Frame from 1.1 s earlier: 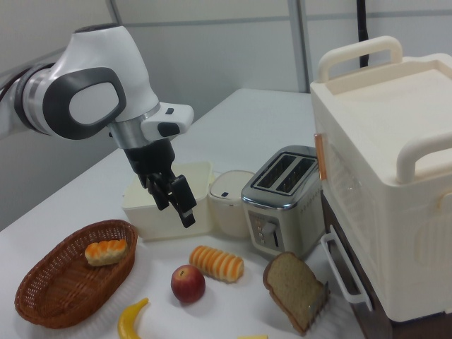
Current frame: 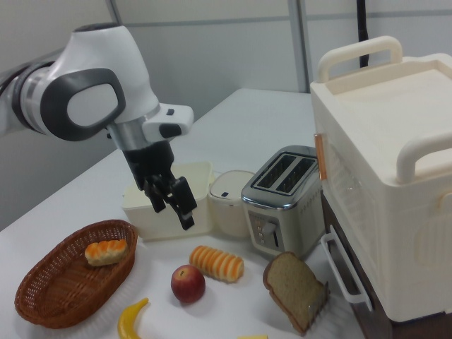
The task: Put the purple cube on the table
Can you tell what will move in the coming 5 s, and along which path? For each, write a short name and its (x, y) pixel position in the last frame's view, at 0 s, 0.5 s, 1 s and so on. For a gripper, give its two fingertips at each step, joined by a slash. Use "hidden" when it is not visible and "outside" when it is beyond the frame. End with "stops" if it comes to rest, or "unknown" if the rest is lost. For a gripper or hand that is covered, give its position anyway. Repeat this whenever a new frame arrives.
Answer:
gripper: (188, 226)/(162, 211) (227, 279)/(205, 251) outside/(279, 312) outside outside outside outside outside outside outside/(288, 324) (258, 287)/(245, 274)

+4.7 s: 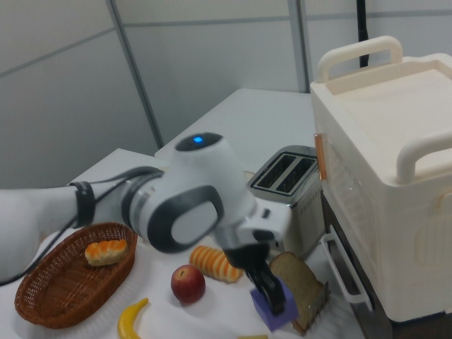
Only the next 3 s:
purple cube: (274, 304) (260, 302) (246, 299) (247, 296) (263, 291) stops
gripper: (279, 311)/(266, 294) (248, 279)/(235, 267) (237, 275)/(224, 264) (239, 278)/(217, 260) (212, 249)/(192, 232) (146, 205)/(126, 193) (166, 216)/(148, 201)

